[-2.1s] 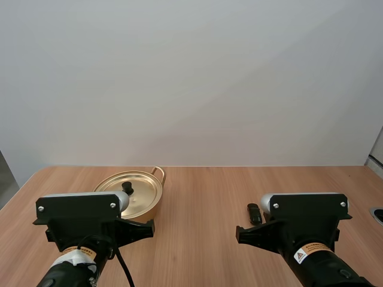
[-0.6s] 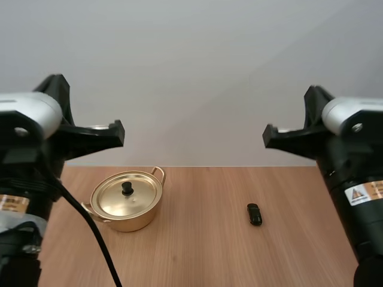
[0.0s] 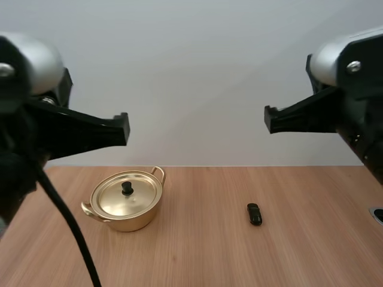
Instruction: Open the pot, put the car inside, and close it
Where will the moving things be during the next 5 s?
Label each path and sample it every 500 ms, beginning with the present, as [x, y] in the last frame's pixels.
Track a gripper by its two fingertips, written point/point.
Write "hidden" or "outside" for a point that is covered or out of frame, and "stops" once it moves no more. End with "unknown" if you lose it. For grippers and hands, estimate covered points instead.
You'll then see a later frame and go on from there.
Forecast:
gold pot lid with black knob: [127, 195] [127, 195] [127, 195] [127, 195] [127, 195] [127, 195] [124, 188] [130, 109] [130, 14] hidden hidden
robot's left gripper: [58, 77]/[58, 77] [110, 128]/[110, 128] [118, 125]/[118, 125] [114, 147]/[135, 153] [117, 177]/[137, 182] [119, 184]/[138, 189] [121, 180]/[130, 183] [126, 97]/[138, 99] outside outside outside
robot's right gripper: [314, 61]/[314, 61] [275, 142]/[275, 142] [275, 155]/[275, 155] [275, 155]/[275, 155] [275, 157]/[275, 157] [276, 160]/[276, 160] [277, 161]/[277, 161] [273, 172]/[273, 172] [263, 190]/[263, 190] [260, 198]/[261, 198] [247, 198]/[265, 194]

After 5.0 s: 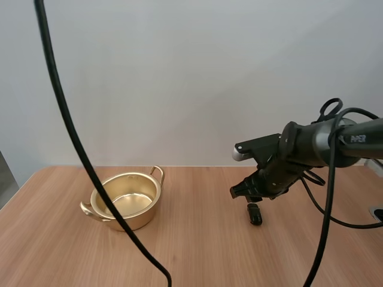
black toy car: [254, 214] [254, 214] [254, 214] [249, 187] [214, 114] [147, 112] [126, 172] [119, 199] [122, 204] [125, 208] [125, 209]
robot's right gripper: [247, 198]/[265, 194] [242, 209]/[262, 204] [246, 217]/[262, 213] [242, 192]/[254, 189] [206, 108]/[218, 104] [132, 122]/[143, 116] [102, 192]/[110, 182] [121, 209]/[127, 198] [120, 213]/[129, 197] [117, 169]/[118, 169] [183, 60]/[183, 60]

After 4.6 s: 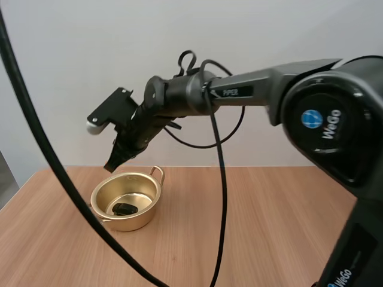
gold pot lid with black knob: hidden hidden hidden hidden [121, 124] [120, 159] [123, 179] [124, 187] [124, 191] stops
robot's left gripper: outside outside outside outside [116, 118]/[127, 121] [117, 156]/[127, 160] [119, 175]/[129, 178] [121, 183]/[130, 186] [115, 177]/[138, 184] [104, 102]/[135, 107] [86, 106]/[125, 108]
robot's right gripper: [121, 152]/[121, 152] [206, 41]/[206, 41] [285, 27]/[287, 27] [293, 40]/[295, 39] [297, 35]/[297, 35] [296, 35]/[296, 35] [296, 36]/[296, 36] [296, 36]/[296, 36] [294, 40]/[294, 40] [285, 78]/[285, 78] [281, 109]/[281, 109]

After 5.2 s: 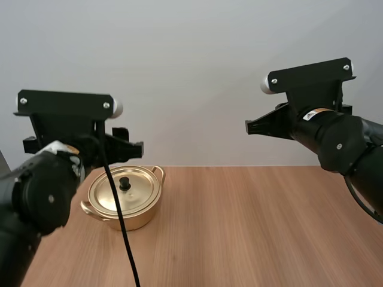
robot's left gripper: [82, 131]/[123, 133] [80, 170]/[121, 178] [86, 181]/[126, 189] [93, 199]/[131, 206] [96, 202]/[133, 207] [89, 185]/[128, 185] [101, 203]/[138, 201] [103, 204]/[139, 202] [106, 205]/[142, 201] [110, 210]/[141, 207] [125, 209]/[126, 209]
robot's right gripper: [279, 112]/[279, 112] [272, 164]/[272, 164] [273, 165]/[273, 165] [273, 163]/[273, 163] [274, 163]/[274, 163] [274, 163]/[274, 163] [273, 163]/[273, 163] [271, 168]/[271, 168] [271, 175]/[271, 175] [268, 202]/[268, 202] [272, 215]/[272, 215]

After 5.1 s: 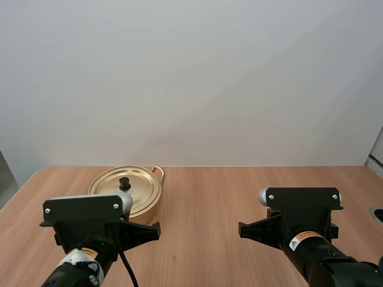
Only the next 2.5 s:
robot's left gripper: [125, 209]/[126, 209] [125, 209]/[126, 209] [125, 209]/[126, 209] [125, 209]/[125, 209] [107, 200]/[107, 200] [106, 206]/[106, 205]

